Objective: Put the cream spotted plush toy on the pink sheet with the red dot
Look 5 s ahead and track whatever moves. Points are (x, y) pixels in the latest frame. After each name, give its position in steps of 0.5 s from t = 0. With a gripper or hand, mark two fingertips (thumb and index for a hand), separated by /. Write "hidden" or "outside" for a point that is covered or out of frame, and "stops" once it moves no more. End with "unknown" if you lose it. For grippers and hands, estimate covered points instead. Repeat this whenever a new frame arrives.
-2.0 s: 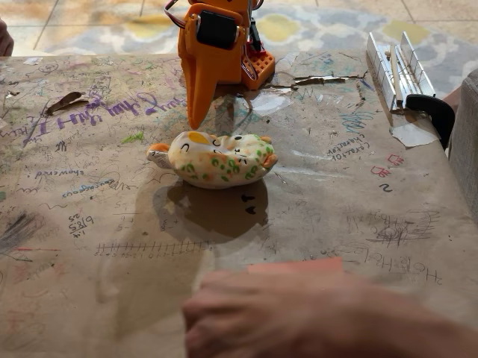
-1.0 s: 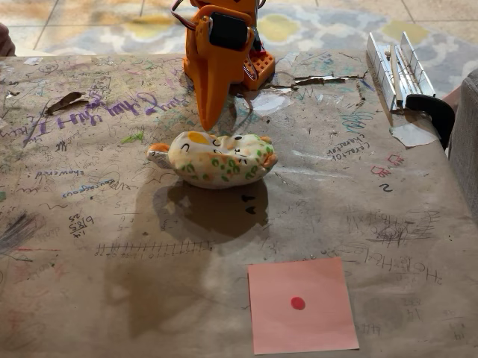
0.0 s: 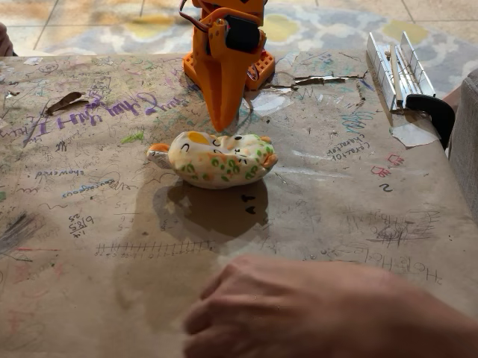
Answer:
cream spotted plush toy: (217, 160) (217, 160) (217, 160) (217, 160) (217, 160) (217, 160) (217, 160) (217, 160) (214, 162) (200, 173) (186, 185)
pink sheet with red dot: hidden (302, 298) hidden (365, 317) (370, 315) (374, 312) stops
orange robot gripper: (217, 130)/(221, 131) (217, 130)/(221, 131) (217, 130)/(221, 131) (217, 130)/(221, 131) (217, 130)/(221, 131) (217, 130)/(221, 131) (204, 108)/(212, 108) (182, 47)/(214, 40) (166, 126)/(234, 125) (169, 148)/(213, 153) (173, 170)/(192, 181)
human hand: (243, 267)/(213, 292) (250, 265)/(226, 272) (294, 232)/(271, 248) (291, 274)/(265, 288) (289, 277)/(262, 295) (288, 281)/(258, 301) (223, 282)/(198, 310) outside outside outside outside

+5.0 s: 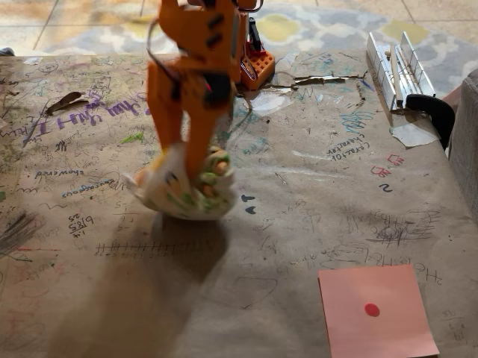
cream spotted plush toy: (186, 185) hidden hidden hidden hidden hidden (249, 291) (245, 307) (243, 317) stops
orange robot gripper: (173, 170)/(192, 181) outside outside outside outside outside outside outside outside outside (209, 124)/(212, 126)

